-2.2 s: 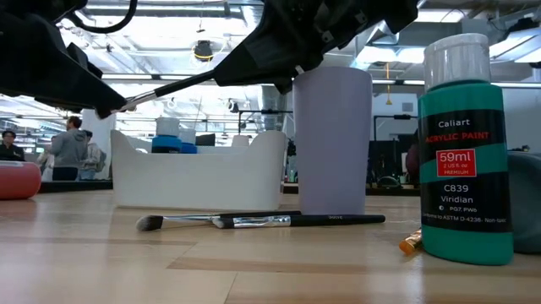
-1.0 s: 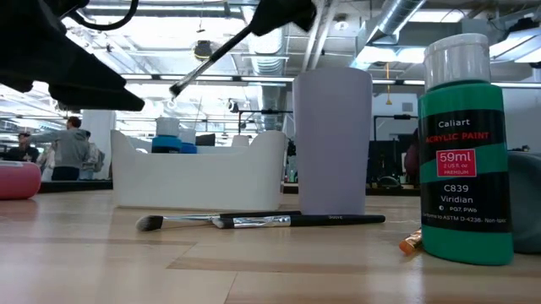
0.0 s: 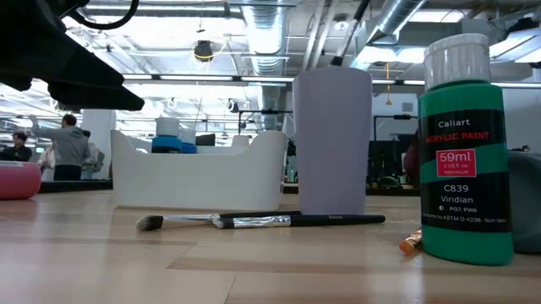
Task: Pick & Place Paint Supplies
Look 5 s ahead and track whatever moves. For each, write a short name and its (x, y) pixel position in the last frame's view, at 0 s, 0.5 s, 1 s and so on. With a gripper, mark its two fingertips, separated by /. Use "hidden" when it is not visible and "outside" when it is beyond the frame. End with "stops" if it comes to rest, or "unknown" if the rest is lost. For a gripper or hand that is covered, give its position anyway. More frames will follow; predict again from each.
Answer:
black-handled brush: (361, 10) (364, 28) (361, 42) hidden hidden hidden hidden hidden hidden hidden hidden
robot's left gripper: (142, 104)/(122, 84) (142, 105)/(122, 85) (142, 105)/(122, 85) (140, 108)/(120, 88) (139, 110)/(119, 90) (139, 109)/(117, 89) (128, 113)/(90, 86) (119, 113)/(70, 80) (135, 105)/(96, 69) outside outside
robot's right gripper: outside outside (378, 13)/(378, 14) (367, 52)/(367, 54) (351, 47)/(350, 56) outside/(330, 8) outside outside outside outside outside

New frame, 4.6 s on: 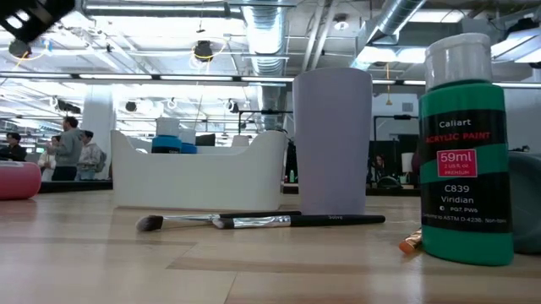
teal paint bottle: hidden hidden hidden hidden hidden hidden hidden hidden (2, 24) (3, 29) (19, 43)
robot's right gripper: outside outside outside outside outside outside outside outside outside outside outside/(160, 34)

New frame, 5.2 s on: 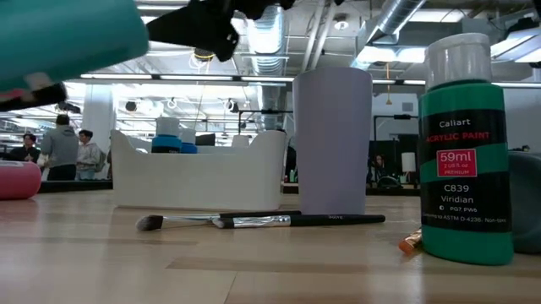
teal paint bottle: (30, 51) (61, 64) (83, 61) (96, 45) (89, 25) (115, 31) (173, 14) hidden hidden hidden hidden
robot's left gripper: outside (47, 101)/(9, 57) (87, 96)/(58, 56) (112, 68)/(84, 24) (98, 64)/outside outside outside outside outside outside outside
robot's right gripper: outside/(143, 33) outside/(133, 38) outside/(137, 43) outside/(138, 38) outside/(136, 32) (145, 32)/(151, 59) outside outside outside outside outside

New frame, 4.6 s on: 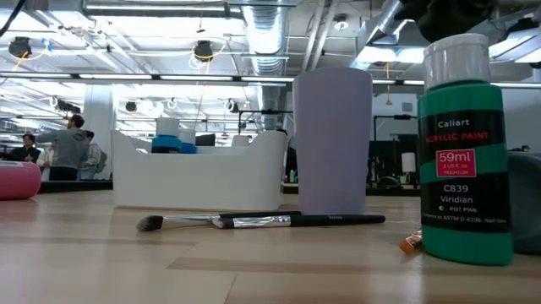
teal paint bottle: hidden hidden hidden hidden hidden hidden hidden (250, 2) (260, 1) (272, 0) (270, 0)
robot's right gripper: outside outside outside outside outside outside outside outside outside/(231, 4) outside outside

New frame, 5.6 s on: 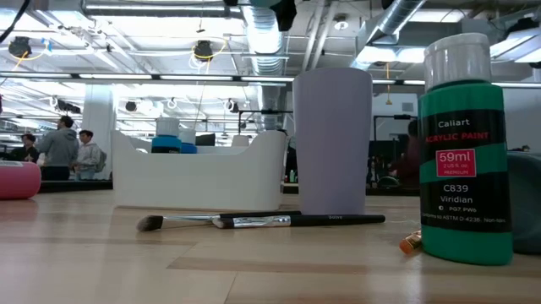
teal paint bottle: (264, 0) (244, 0) (226, 2) (208, 12) (200, 16) (202, 14) (201, 16) (203, 18) (204, 18) (207, 18) (208, 22)
robot's left gripper: outside outside outside (231, 35)/(224, 17) (237, 14)/outside (234, 17)/outside (234, 14)/outside (235, 11)/outside (239, 6)/outside (240, 8)/outside (242, 10)/outside
robot's right gripper: outside outside outside/(236, 2) outside outside outside outside/(219, 1) outside outside outside outside/(198, 4)

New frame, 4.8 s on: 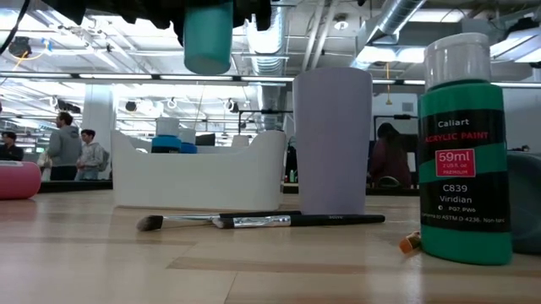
teal paint bottle: (209, 20) (207, 25) (200, 31) (199, 32) (200, 30) (207, 30) (208, 32) (211, 46) (218, 61) (234, 87) (248, 108)
robot's left gripper: (242, 10)/outside (240, 14)/outside (236, 26)/(226, 6) (238, 26)/(228, 6) (238, 25)/(229, 5) (240, 22)/(233, 3) (241, 22)/(233, 2) (238, 41)/(230, 19) (211, 46)/(193, 10) outside outside
robot's right gripper: outside/(197, 1) outside/(199, 13) outside/(205, 33) outside/(203, 28) outside/(203, 23) outside/(205, 21) outside/(209, 26) (197, 11)/(207, 27) (202, 25)/(214, 42) (224, 79)/(238, 88) (227, 85)/(241, 94)

